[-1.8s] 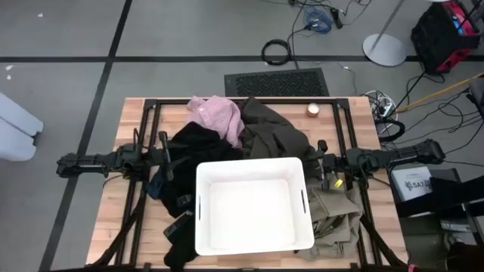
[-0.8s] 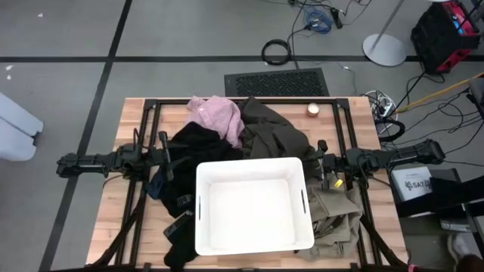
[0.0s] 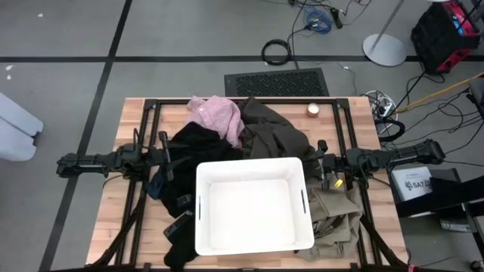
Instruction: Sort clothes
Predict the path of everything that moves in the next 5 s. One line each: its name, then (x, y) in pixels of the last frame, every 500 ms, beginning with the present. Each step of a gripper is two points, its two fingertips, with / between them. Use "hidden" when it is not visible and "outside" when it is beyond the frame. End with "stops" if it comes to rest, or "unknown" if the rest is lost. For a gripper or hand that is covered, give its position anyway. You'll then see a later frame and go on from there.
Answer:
robot's left gripper: (191, 147)/(193, 158) (191, 147)/(193, 158) (191, 147)/(193, 158) (191, 147)/(193, 158) (191, 146)/(193, 157) (190, 145)/(190, 154) (190, 146)/(190, 155) (183, 131)/(186, 139) (183, 120)/(188, 127) (184, 104)/(191, 110) (191, 101)/(197, 107)
robot's right gripper: (299, 171)/(299, 161) (299, 171)/(299, 161) (299, 171)/(299, 161) (299, 171)/(299, 161) (299, 171)/(299, 161) (301, 167)/(300, 157) (312, 155)/(310, 145) (313, 142)/(314, 134) (308, 136)/(311, 128) (303, 133)/(307, 127) (301, 135)/(304, 129)

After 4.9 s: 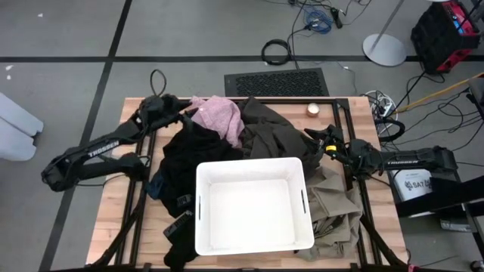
pink shirt: (217, 119) (217, 119) (217, 119) (214, 115) (210, 109) (209, 114) (209, 118) (210, 120) (211, 122) (212, 126) (213, 127)
robot's left gripper: (192, 102)/(198, 108) (197, 105)/(202, 110) (201, 113)/(205, 118) (206, 111)/(206, 111) (197, 82)/(197, 82) (190, 65)/(190, 65) (198, 77)/(198, 77) (198, 80)/(198, 80) (193, 99)/(193, 99) (188, 113)/(190, 119) (179, 111)/(185, 121)
robot's right gripper: (301, 135)/(304, 129) (301, 135)/(304, 129) (301, 135)/(304, 130) (301, 134)/(304, 129) (308, 127)/(310, 121) (293, 105)/(297, 97) (238, 101)/(241, 91) (221, 103)/(224, 93) (229, 90)/(229, 90) (234, 92)/(234, 92) (234, 101)/(236, 95)

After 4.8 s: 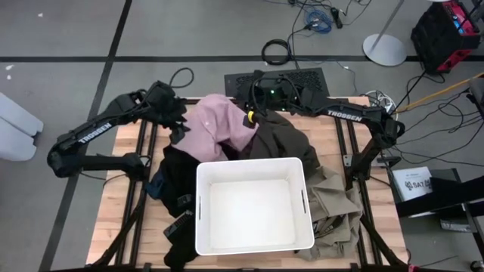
pink shirt: (213, 127) (214, 127) (214, 128) (215, 127) (209, 127) (197, 128) (203, 132) (206, 134) (208, 134) (212, 133) (212, 133)
robot's left gripper: (186, 120)/(190, 129) (187, 125)/(191, 132) (192, 128)/(197, 135) (196, 125)/(196, 125) (183, 97)/(183, 97) (181, 96)/(181, 96) (192, 100)/(192, 100) (199, 109)/(199, 109) (202, 112)/(202, 112) (206, 114)/(206, 114) (202, 111)/(202, 113)
robot's right gripper: (233, 99)/(234, 97) (239, 103)/(242, 93) (244, 111)/(246, 101) (244, 112)/(247, 102) (232, 107)/(234, 96) (216, 111)/(218, 100) (205, 125)/(204, 113) (206, 132)/(204, 121) (203, 125)/(201, 113) (202, 120)/(200, 110) (202, 115)/(202, 114)

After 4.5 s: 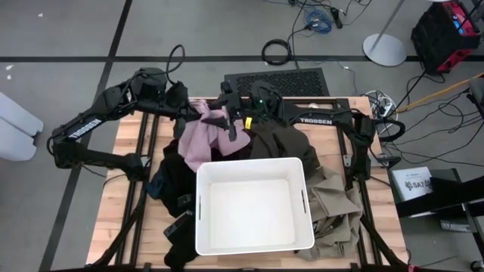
pink shirt: (212, 133) (212, 133) (212, 132) (212, 132) (217, 128) (222, 123) (227, 119) (225, 122) (224, 125) (223, 127) (222, 130)
robot's left gripper: (206, 114)/(206, 114) (202, 111)/(202, 113) (191, 114)/(191, 123) (197, 109)/(198, 118) (212, 117)/(212, 125) (223, 104)/(224, 111) (221, 99)/(222, 107) (218, 89)/(223, 102) (224, 102)/(225, 117) stops
robot's right gripper: (202, 120)/(200, 110) (202, 115)/(202, 114) (203, 114)/(203, 114) (201, 106)/(201, 106) (203, 101)/(203, 101) (213, 91)/(213, 91) (219, 90)/(219, 90) (220, 102)/(220, 102) (217, 109)/(217, 109) stops

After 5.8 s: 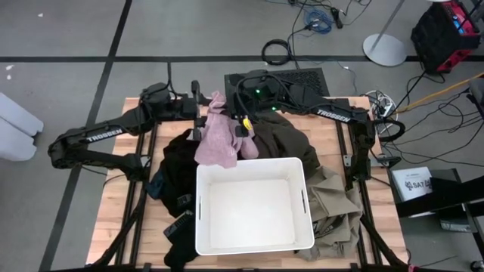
pink shirt: (223, 132) (222, 131) (223, 132) (224, 134) (223, 131) (209, 120) (195, 109) (190, 109) (223, 156) (257, 202) (248, 207)
robot's left gripper: (227, 106)/(227, 115) (227, 107)/(227, 116) (227, 110)/(227, 119) (226, 115)/(226, 123) (228, 119)/(227, 120) (209, 89)/(210, 90) (180, 65)/(180, 66) (170, 71)/(168, 73) (222, 169)/(220, 171) (262, 188)/(262, 190) (244, 178)/(244, 179)
robot's right gripper: (216, 113)/(216, 111) (213, 110)/(213, 109) (213, 110)/(213, 108) (210, 107)/(210, 104) (215, 106)/(215, 98) (241, 97)/(242, 89) (271, 92)/(273, 85) (305, 66)/(310, 61) (313, 68)/(318, 64) (310, 77)/(315, 72) (301, 78)/(305, 73)

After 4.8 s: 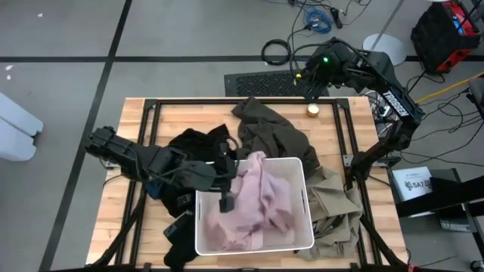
pink shirt: (250, 206) (244, 209) (238, 208) (238, 208) (238, 207) (238, 207) (238, 207) (238, 207) (234, 202) (240, 184) (235, 147)
white plastic bin: (253, 206) (253, 206) (250, 204) (249, 204) (249, 204) (249, 204) (249, 204) (249, 204) (242, 204) (246, 187) (242, 144)
robot's left gripper: (251, 176)/(251, 178) (243, 194)/(244, 195) (230, 194)/(230, 196) (236, 187)/(232, 199) (225, 152)/(224, 167) (221, 144)/(221, 157) (222, 152)/(220, 163) (221, 160)/(219, 166) (220, 161)/(219, 162) (215, 143)/(215, 144) (205, 108)/(205, 109)
robot's right gripper: (308, 78)/(312, 72) (297, 80)/(300, 74) (293, 80)/(296, 75) (293, 79)/(296, 73) (290, 87)/(292, 82) (277, 98)/(279, 92) (276, 95)/(278, 90) (277, 94)/(279, 89) (281, 87)/(284, 82) (282, 86)/(285, 81) (294, 69)/(297, 66)

